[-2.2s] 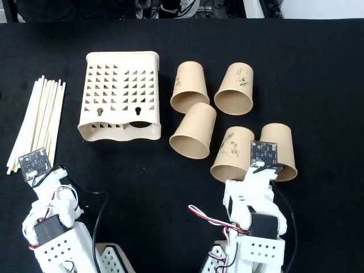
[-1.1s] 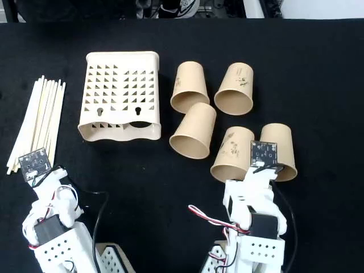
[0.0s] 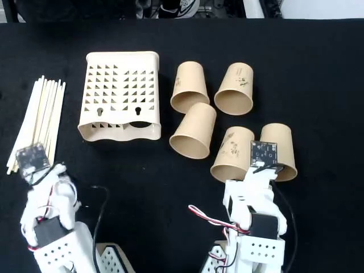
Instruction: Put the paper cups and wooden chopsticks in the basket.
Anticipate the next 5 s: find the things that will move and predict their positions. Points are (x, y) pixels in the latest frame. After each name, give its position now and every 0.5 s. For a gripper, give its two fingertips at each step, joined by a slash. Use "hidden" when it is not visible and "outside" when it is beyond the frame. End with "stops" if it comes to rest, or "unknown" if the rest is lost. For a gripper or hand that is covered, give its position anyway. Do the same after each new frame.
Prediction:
beige plastic basket: (121, 96) (120, 96) (120, 96) (116, 94) (116, 94) (115, 94) (115, 94) (89, 84) (105, 87) (122, 116) (125, 127)
left gripper: (56, 179)/(63, 177) (69, 154)/(86, 153) (82, 129)/(108, 129) (81, 126)/(102, 124) (52, 130)/(80, 122) (59, 125)/(81, 120) (67, 120)/(81, 119) (58, 117)/(64, 117) (65, 109)/(70, 108) (71, 114)/(76, 113) (64, 116)/(94, 117)

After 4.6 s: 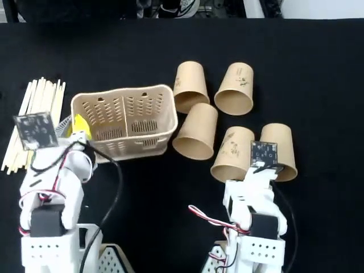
beige plastic basket: (125, 123) (125, 128) (126, 129) (126, 129) (126, 129) (126, 129) (126, 129) (125, 129) (121, 131) stops
brown paper cup: (196, 132) (196, 132) (196, 132) (196, 132) (196, 132) (196, 132) (196, 132) (194, 131) (196, 141) (204, 123) (136, 107)
left gripper: (72, 115)/(77, 114) (62, 116)/(99, 117) (5, 108)/(81, 106) (17, 138)/(54, 135) (38, 165)/(47, 163) (57, 178)/(63, 176) (63, 180)/(69, 179) stops
right gripper: (248, 182)/(254, 182) (248, 182)/(254, 182) (248, 182)/(254, 182) (240, 180)/(250, 179) (228, 166)/(245, 159) (212, 145)/(237, 125) (201, 140)/(228, 116) (197, 135)/(201, 120) (209, 126)/(214, 121) (229, 113)/(234, 107) (152, 86)/(160, 83)

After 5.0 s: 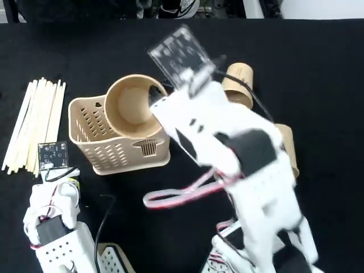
brown paper cup: (136, 107) (151, 105) (143, 116) stops
brown paper cup: (235, 156) (235, 156) (235, 156) (235, 156) (231, 163) (228, 169) (216, 142) (179, 112) (151, 106) (152, 108) (149, 108)
right gripper: (152, 86)/(160, 83) (162, 83)/(168, 80) (162, 86)/(183, 73) (208, 132)/(227, 106) (220, 142)/(234, 126) (233, 152)/(240, 146) (226, 129)/(232, 123) (189, 94)/(195, 89) (154, 85)/(160, 81) (152, 89)/(158, 84) (152, 90)/(160, 83)

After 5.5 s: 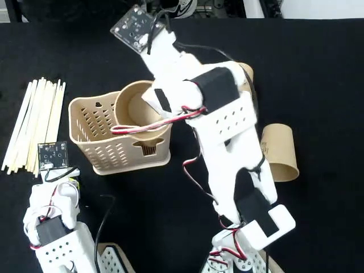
brown paper cup: hidden hidden (190, 88) (190, 88) (189, 91) (193, 88) (194, 84) (169, 95) (152, 106) (145, 111) (136, 114)
right gripper: (152, 91)/(163, 83) (173, 92)/(189, 79) (193, 92)/(214, 75) (199, 94)/(221, 75) (196, 93)/(209, 82) (201, 84)/(206, 79) (204, 75)/(210, 70) (182, 81)/(188, 76) (164, 90)/(169, 85) (149, 93)/(155, 87) (138, 93)/(145, 86)

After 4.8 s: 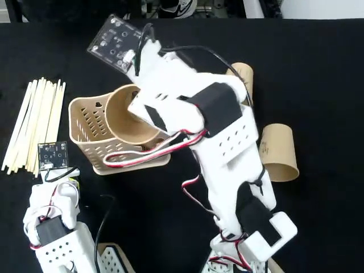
brown paper cup: (135, 114) (138, 113) (141, 112) stops
brown paper cup: (235, 89) (235, 89) (235, 89) (235, 89) (235, 89) (235, 89) (234, 89) (234, 89) (234, 89) (233, 86) (184, 84)
right gripper: (135, 93)/(141, 86) (142, 93)/(152, 86) (149, 94)/(162, 85) (152, 98)/(165, 89) (149, 107)/(156, 101) (152, 112)/(156, 109) (183, 106)/(191, 99) (215, 99)/(225, 90) (239, 91)/(251, 82) (239, 80)/(245, 75) (199, 82)/(205, 76)

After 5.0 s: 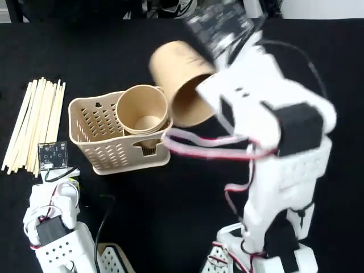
brown paper cup: (184, 84) (162, 109) (149, 109) (141, 105) (141, 107) stops
right gripper: (199, 82)/(205, 76) (175, 96)/(181, 90) (166, 97)/(172, 92) (162, 94)/(170, 88) (160, 89)/(176, 79) (160, 93)/(176, 82) (160, 102)/(171, 95) (178, 116)/(188, 107) (256, 147)/(277, 123) (281, 158)/(297, 143) (284, 141)/(292, 135)

